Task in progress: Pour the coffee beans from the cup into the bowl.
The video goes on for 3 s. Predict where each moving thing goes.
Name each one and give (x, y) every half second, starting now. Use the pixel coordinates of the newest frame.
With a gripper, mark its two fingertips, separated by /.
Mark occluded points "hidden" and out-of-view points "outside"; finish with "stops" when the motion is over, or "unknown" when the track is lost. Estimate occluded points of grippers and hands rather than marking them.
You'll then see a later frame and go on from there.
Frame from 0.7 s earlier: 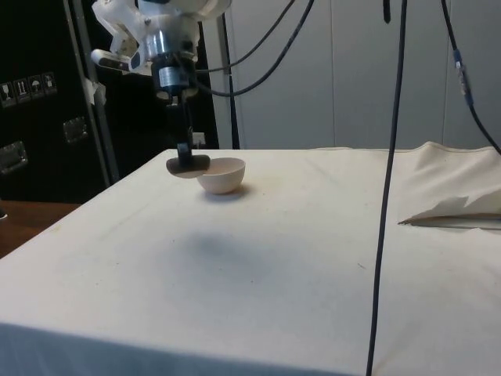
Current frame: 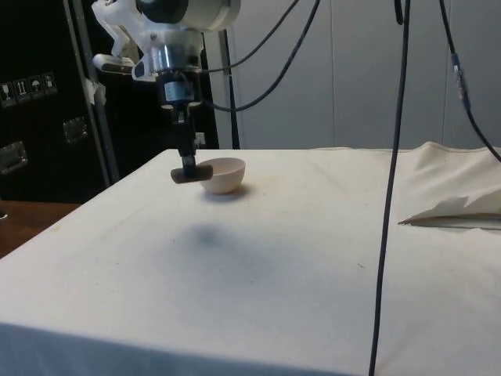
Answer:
small brown cup: (192, 174) (193, 180) (193, 188) (189, 210) (184, 224) (180, 232) (180, 232)
robot gripper: (190, 176)/(193, 171) (192, 183)/(193, 176) (193, 193)/(194, 184) (189, 217)/(190, 205) (185, 232)/(186, 219) (184, 236)/(184, 222) (181, 227)/(184, 210)

